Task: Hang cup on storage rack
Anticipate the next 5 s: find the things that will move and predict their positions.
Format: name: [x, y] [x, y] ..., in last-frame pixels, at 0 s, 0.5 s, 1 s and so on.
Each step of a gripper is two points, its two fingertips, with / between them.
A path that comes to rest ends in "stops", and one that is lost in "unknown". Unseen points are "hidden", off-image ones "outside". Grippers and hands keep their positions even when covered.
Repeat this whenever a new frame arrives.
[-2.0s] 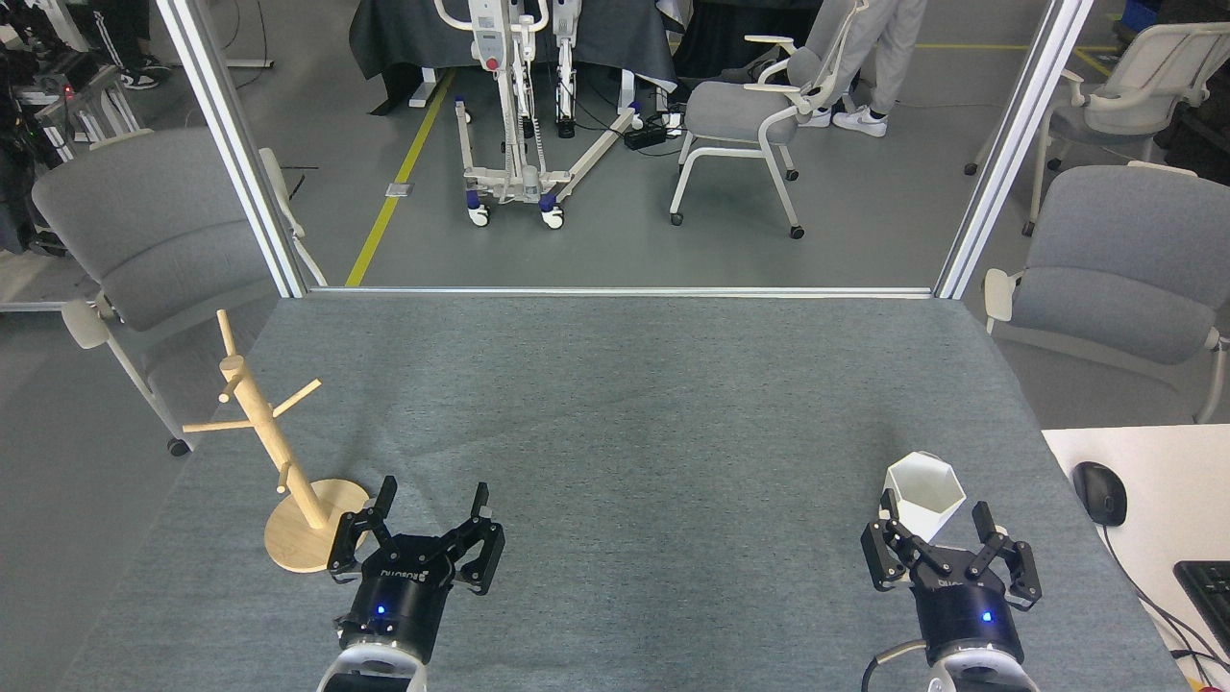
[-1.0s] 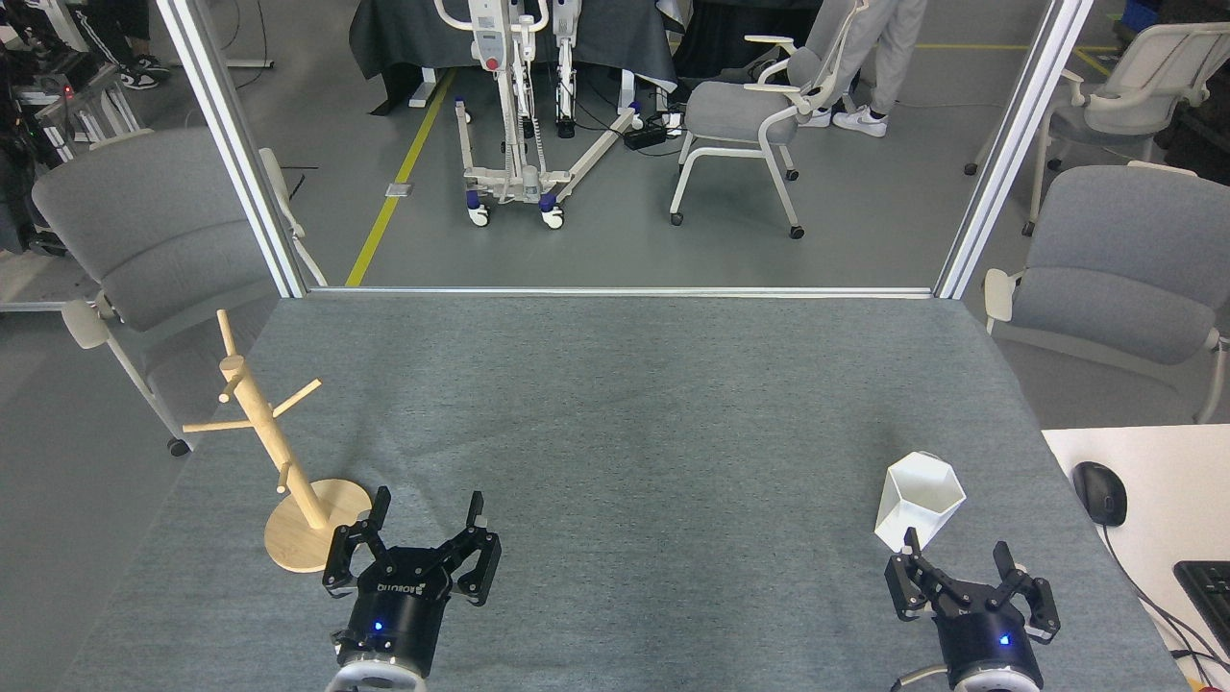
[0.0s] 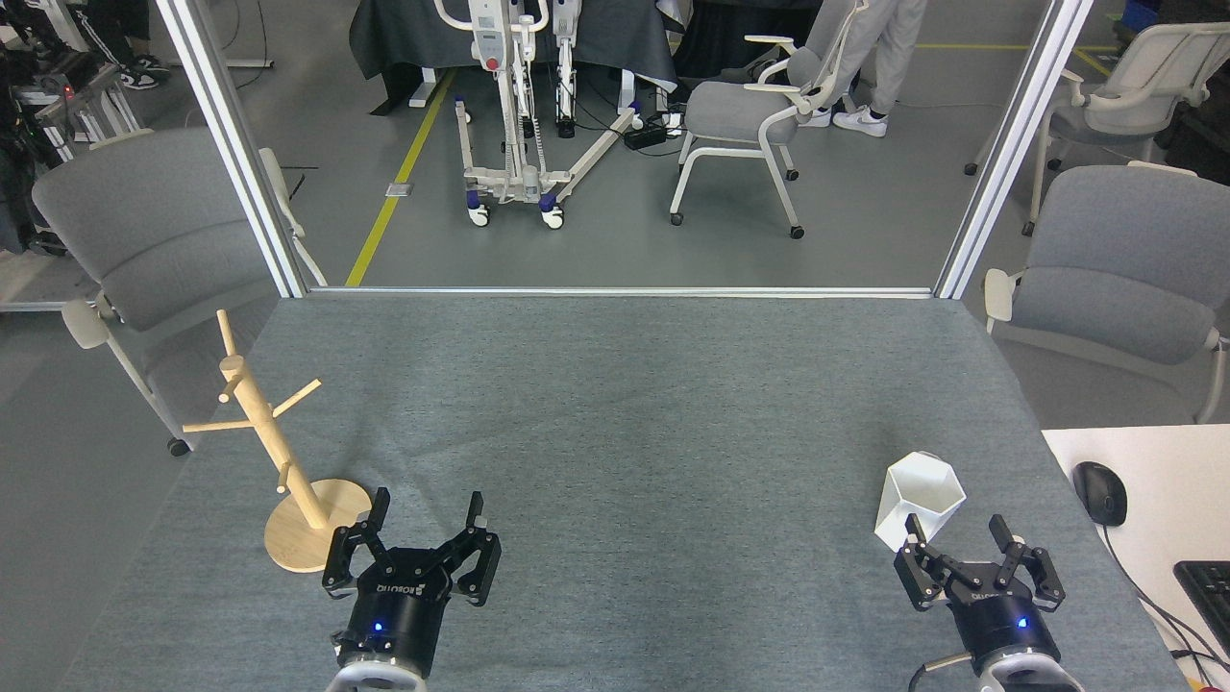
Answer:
white hexagonal cup: [919, 500] [919, 500] [917, 498] [917, 498] [917, 498] [917, 498] [915, 496] [912, 495] [922, 464] [944, 388] [853, 369]
robot's left gripper: [393, 488]/[478, 492] [398, 485]/[483, 490] [410, 484]/[495, 490] [416, 488]/[499, 494] [414, 489]/[497, 494] [411, 489]/[494, 494] [411, 488]/[494, 494] [411, 488]/[494, 494] [406, 483]/[491, 488] [406, 477]/[491, 484] [467, 495]/[549, 522]
robot's right gripper: [993, 522]/[915, 523] [992, 510]/[916, 510] [981, 503]/[906, 502] [969, 508]/[895, 505] [967, 504]/[893, 496] [961, 492]/[888, 484] [958, 482]/[886, 473] [948, 478]/[887, 471] [919, 462]/[895, 460] [980, 358]/[954, 355] [855, 352]/[835, 348]

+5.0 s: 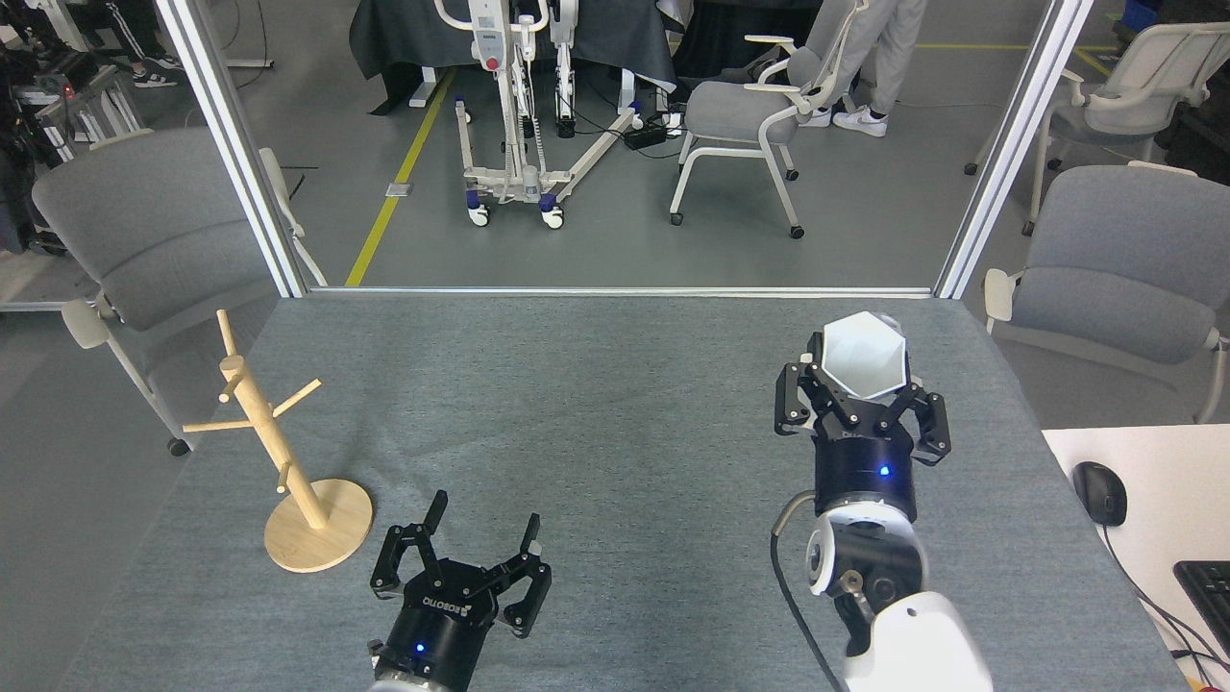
white hexagonal cup: [863, 363] [748, 425] [692, 468] [672, 492] [669, 501] [662, 515] [657, 518] [657, 509] [656, 491] [652, 500] [637, 521]
robot's left gripper: [455, 493]/[539, 515] [588, 507]/[653, 571] [626, 514]/[680, 579] [656, 508]/[709, 575] [668, 524]/[712, 573] [686, 543]/[699, 555] [684, 547]/[684, 547] [688, 529]/[688, 529] [686, 527]/[686, 527] [677, 538]/[677, 538] [675, 555]/[675, 555]
robot's right gripper: [867, 348]/[848, 344] [758, 413]/[739, 409] [700, 458]/[682, 456] [675, 483]/[657, 482] [670, 502]/[656, 500] [664, 510]/[653, 509] [673, 514]/[637, 511] [699, 475]/[616, 471] [701, 466]/[618, 455] [696, 466]/[610, 456] [699, 445]/[607, 438]

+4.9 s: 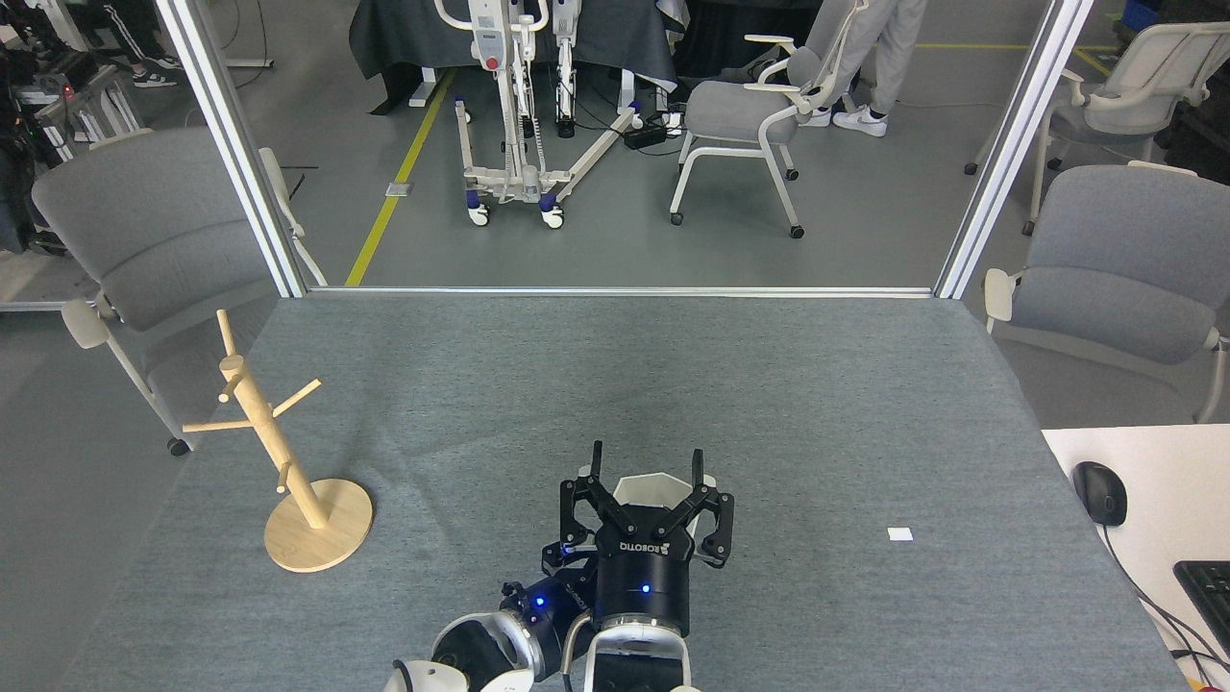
white hexagonal cup: [653, 519] [587, 529] [427, 578] [165, 565] [85, 481] [175, 456] [206, 467] [228, 458] [231, 467] stops
robot's left gripper: [676, 554]/[676, 554] [620, 554]/[620, 554] [464, 593]/[464, 593] [218, 575]/[218, 575] [111, 488]/[111, 488] [194, 464]/[194, 464] [205, 472]/[232, 479] [172, 501]/[263, 522] [219, 557]/[304, 575] [440, 481]/[517, 506] [447, 451]/[528, 462]
robot's right gripper: [697, 455]/[606, 448] [749, 406]/[658, 393] [966, 446]/[885, 437] [986, 493]/[902, 486] [990, 483]/[907, 471] [987, 469]/[905, 457] [986, 474]/[903, 463] [980, 482]/[899, 470] [976, 457]/[895, 446] [931, 455]/[853, 447] [922, 461]/[850, 447]

